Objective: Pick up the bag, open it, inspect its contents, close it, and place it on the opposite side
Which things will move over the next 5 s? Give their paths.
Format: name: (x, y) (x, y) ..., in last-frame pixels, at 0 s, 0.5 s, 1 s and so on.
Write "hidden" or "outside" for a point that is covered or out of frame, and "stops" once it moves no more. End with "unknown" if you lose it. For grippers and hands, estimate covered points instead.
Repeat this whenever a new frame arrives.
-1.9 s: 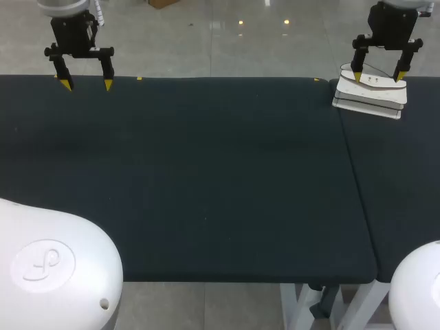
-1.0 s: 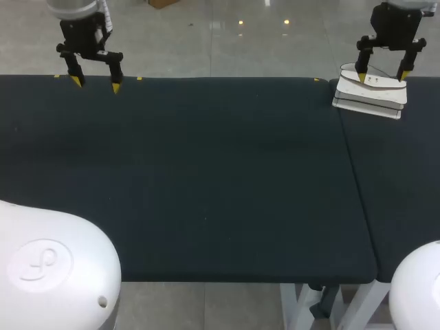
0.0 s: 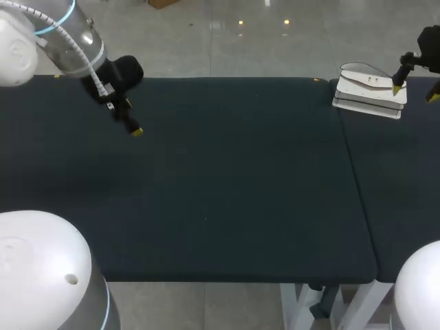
white handbag: (370, 93) (370, 93) (370, 93) (370, 93) (370, 93) (370, 93) (368, 94) (361, 95) (348, 98) (329, 106) (312, 113)
robot's left gripper: (132, 117) (145, 129) (153, 131) stops
robot's right gripper: (414, 95) (419, 99) (421, 102) (422, 102) (418, 97) (407, 94) (403, 96) (395, 98) (381, 99) (364, 101) (345, 111)

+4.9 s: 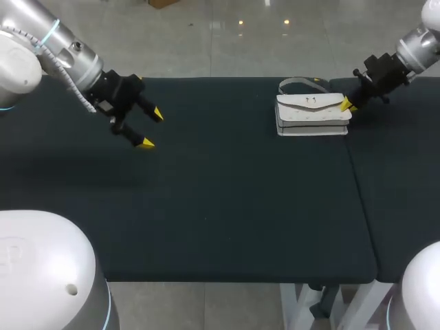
white handbag: (313, 113) (310, 115) (297, 120) (262, 129) (235, 140) (223, 147) (216, 152) stops
robot's right gripper: (347, 109) (344, 113) (332, 115) (295, 119) (270, 134) (259, 144) (251, 152) (262, 142) (265, 115) (265, 112) (252, 118)

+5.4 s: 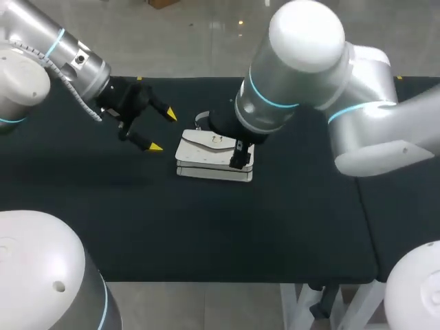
robot's left gripper: (165, 132) (166, 135) (170, 137) (176, 140) (178, 140) (178, 142) (184, 138) (194, 141) (198, 137) (200, 132) (200, 123)
robot's right gripper: (239, 142) (233, 158) (232, 164) (239, 162) stops

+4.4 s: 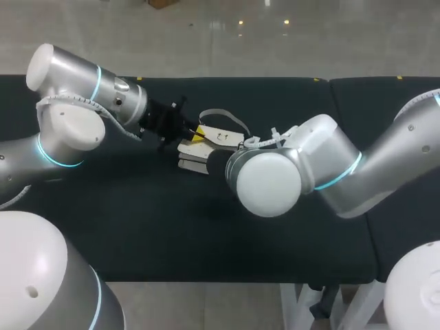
robot's left gripper: (200, 134) (200, 124) (201, 120) (198, 115) (198, 121) (204, 124) (210, 122) (212, 121) (211, 119) (210, 115) (205, 113)
robot's right gripper: (239, 162) (238, 161) (237, 160) (238, 163) (238, 163) (238, 163) (238, 163) (238, 163) (238, 157) (245, 148) (244, 134)

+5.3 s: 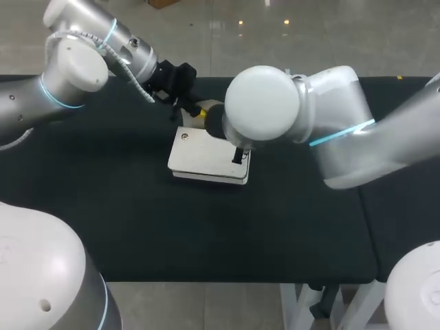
robot's left gripper: (206, 111) (200, 105) (199, 103) (200, 101) (202, 97) (201, 94) (199, 94) stops
robot's right gripper: (242, 131) (238, 113) (234, 118) (233, 124) (231, 127) (228, 131) (229, 138) stops

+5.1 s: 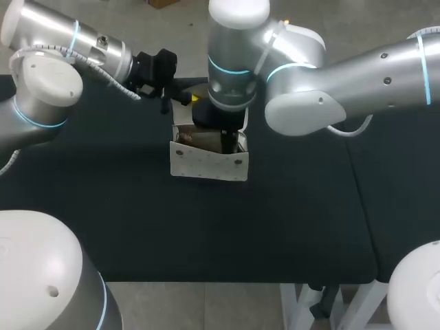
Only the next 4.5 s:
white handbag: (210, 140) (210, 140) (210, 141) (210, 143) (208, 147) (204, 153) (201, 156) (200, 159) stops
robot's left gripper: (196, 97) (196, 97) (196, 97) (197, 102) (201, 113) (200, 118) (194, 124) (192, 132) (193, 135) (194, 135)
robot's right gripper: (228, 141) (228, 141) (226, 129) (231, 119) (234, 132) (238, 136) (231, 155) (219, 176) (218, 184) (221, 182)

